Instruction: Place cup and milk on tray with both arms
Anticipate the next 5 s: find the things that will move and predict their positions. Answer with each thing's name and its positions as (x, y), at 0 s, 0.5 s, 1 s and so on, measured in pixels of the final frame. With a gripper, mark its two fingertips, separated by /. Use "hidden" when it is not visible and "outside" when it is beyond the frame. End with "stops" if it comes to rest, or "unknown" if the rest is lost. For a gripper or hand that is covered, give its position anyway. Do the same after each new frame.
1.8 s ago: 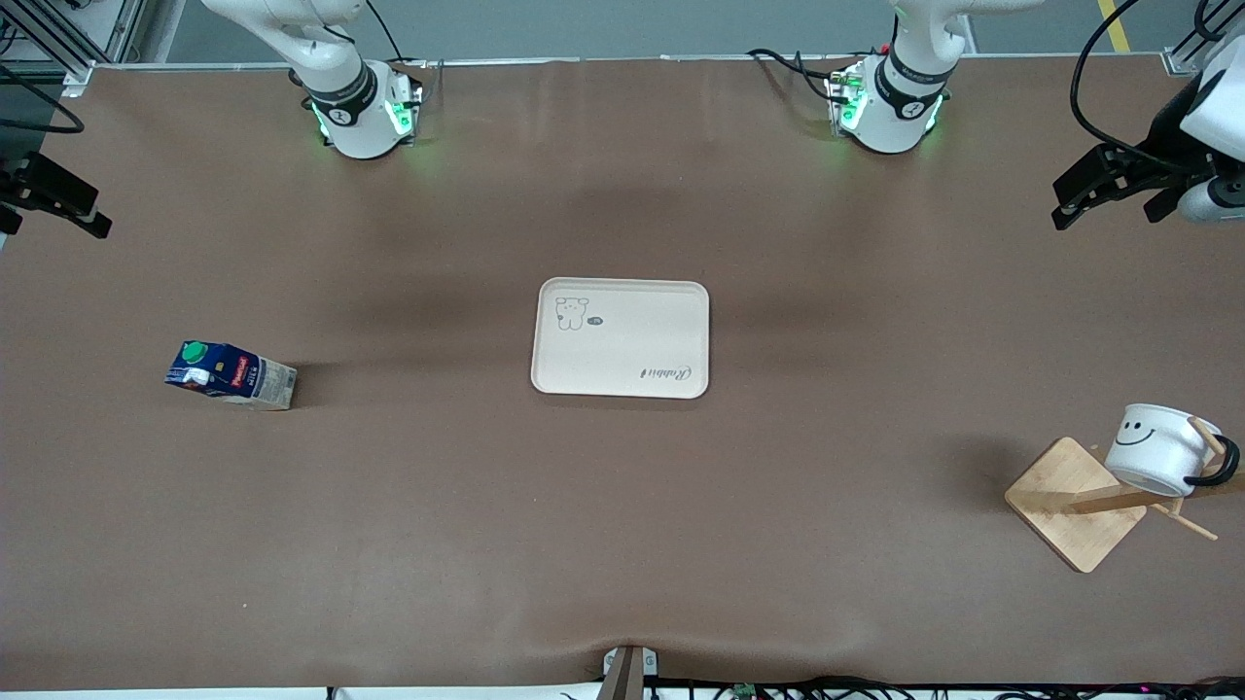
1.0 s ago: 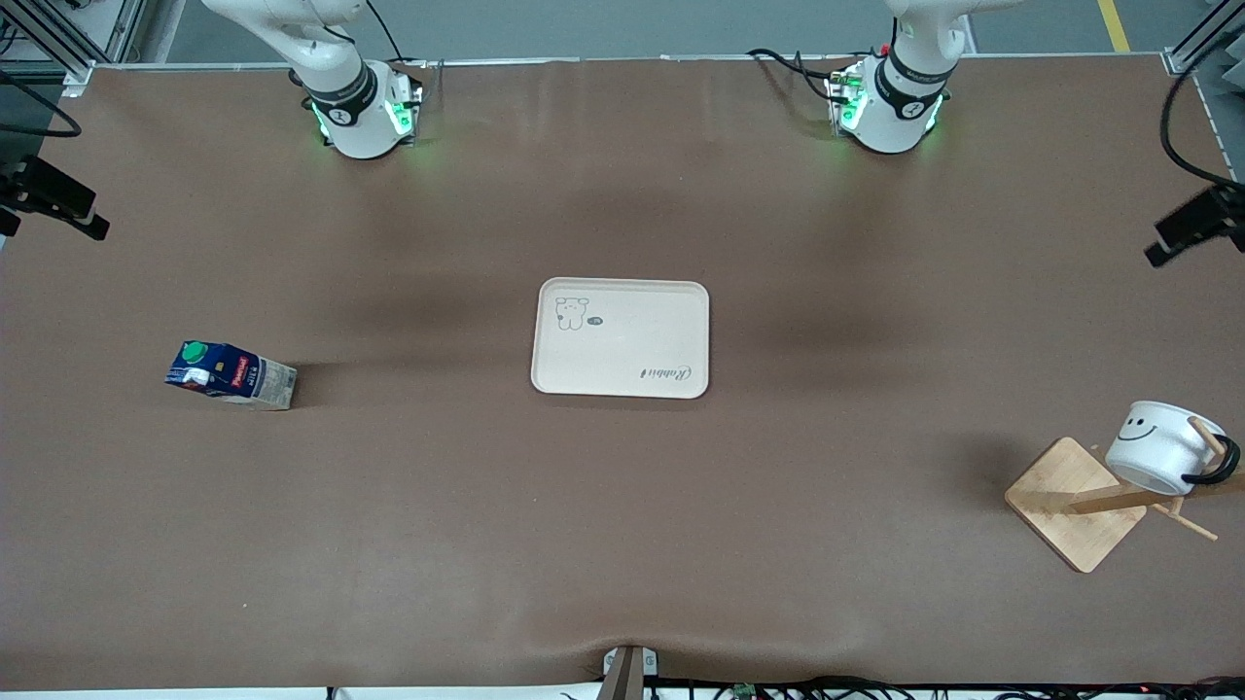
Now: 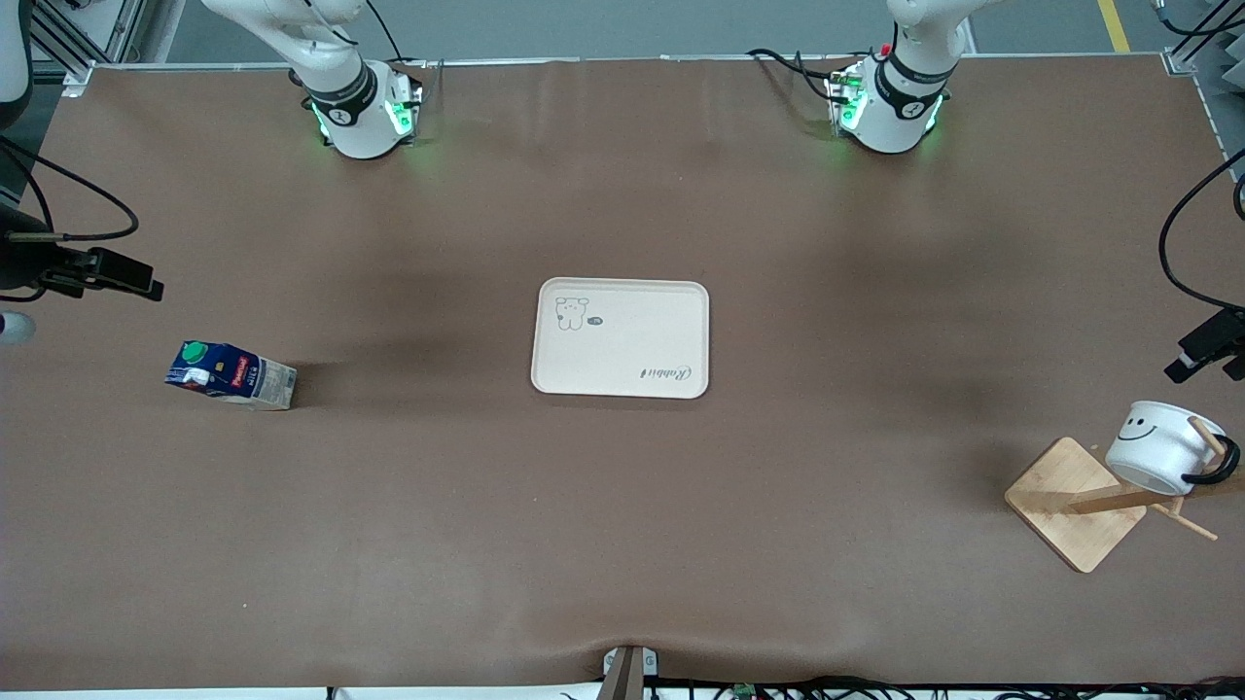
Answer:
white smiley cup: (1165, 449) (1165, 449) (1170, 453) (1171, 450) (1153, 430) (1072, 393) (907, 362) hidden hidden hidden hidden
robot's left gripper: (1175, 377)/(1229, 374) (1152, 410)/(1202, 411) (1145, 426)/(1171, 427) (1137, 436)/(1141, 436) (1123, 421)/(1127, 422) (1049, 374)/(1053, 375) (871, 346)/(875, 346) (708, 330)/(712, 329) (635, 325)/(639, 324) (647, 317)/(651, 316) (651, 319)/(655, 318)
robot's right gripper: (85, 290)/(158, 293) (91, 302)/(162, 304) (129, 318)/(194, 321) (142, 308)/(202, 313) (142, 324)/(199, 331) (136, 367)/(190, 377) (154, 372)/(206, 382) (151, 355)/(205, 364) (165, 361)/(218, 371) (180, 361)/(211, 367) (169, 359)/(201, 363)

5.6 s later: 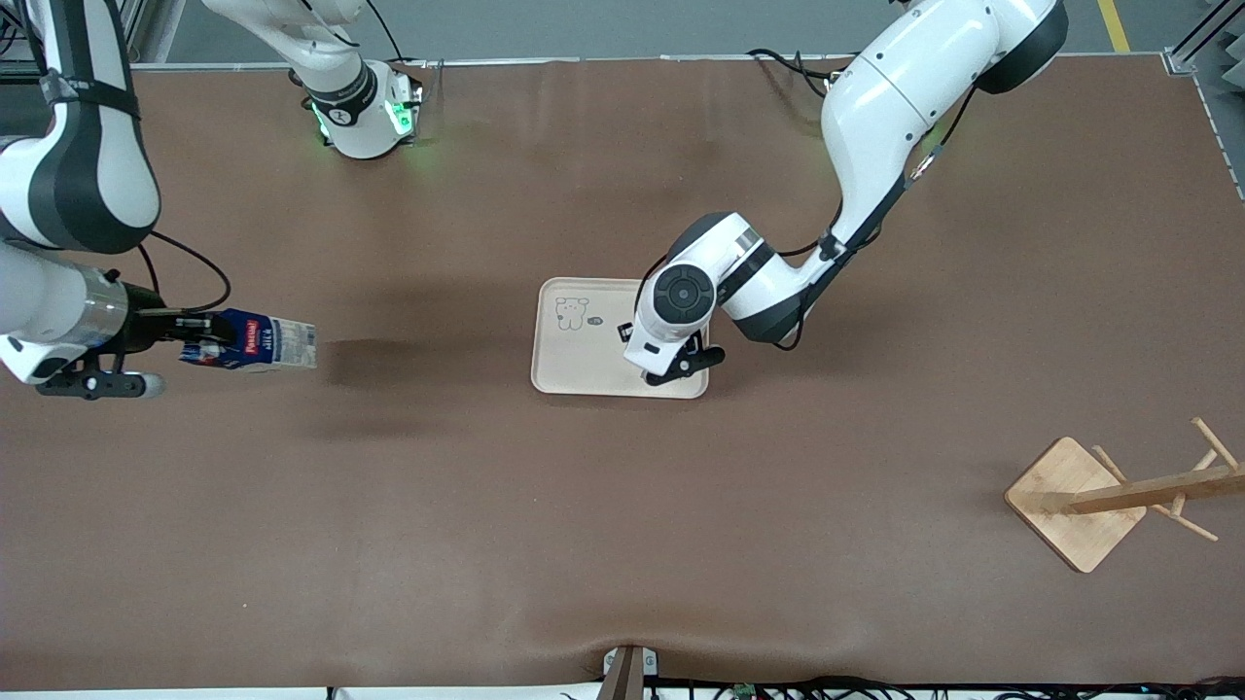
blue milk carton: (249, 342) (346, 317) (475, 297) (539, 313) (567, 314) stops
robot's left gripper: (643, 328)/(666, 319) (670, 366)/(724, 343) (862, 393)/(926, 368) (1015, 362)/(1092, 342) (1054, 295)/(1141, 282) (1059, 238)/(1147, 227) (1047, 243)/(1131, 234) stops
robot's right gripper: (198, 336)/(231, 336) (297, 313)/(329, 313) (443, 280)/(476, 286) (521, 294)/(551, 301) (535, 290)/(565, 296) (532, 285)/(573, 294) (521, 284)/(575, 297) (469, 258)/(529, 280) (351, 318)/(415, 335) (180, 360)/(245, 366) (153, 367)/(218, 371)

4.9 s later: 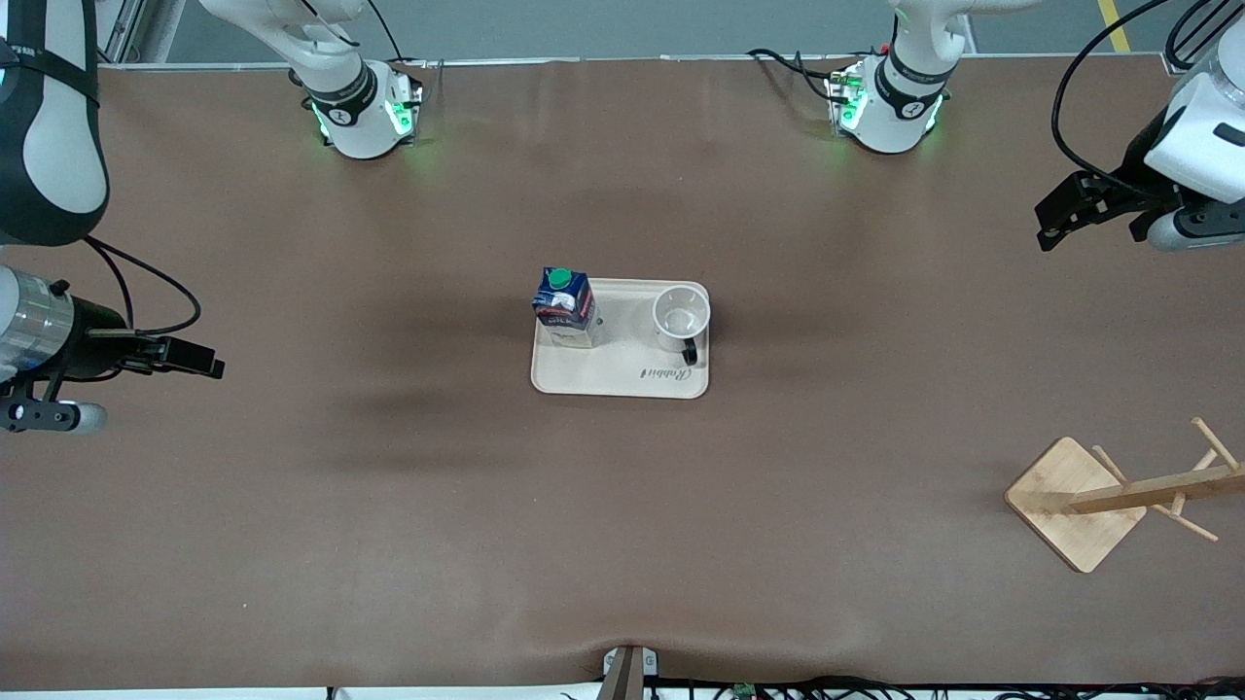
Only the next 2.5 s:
robot's right gripper: (154, 367)/(218, 370) (109, 339)/(177, 344) (92, 273)/(160, 281) (83, 257)/(156, 265) (68, 254)/(144, 262) (70, 251)/(146, 258)

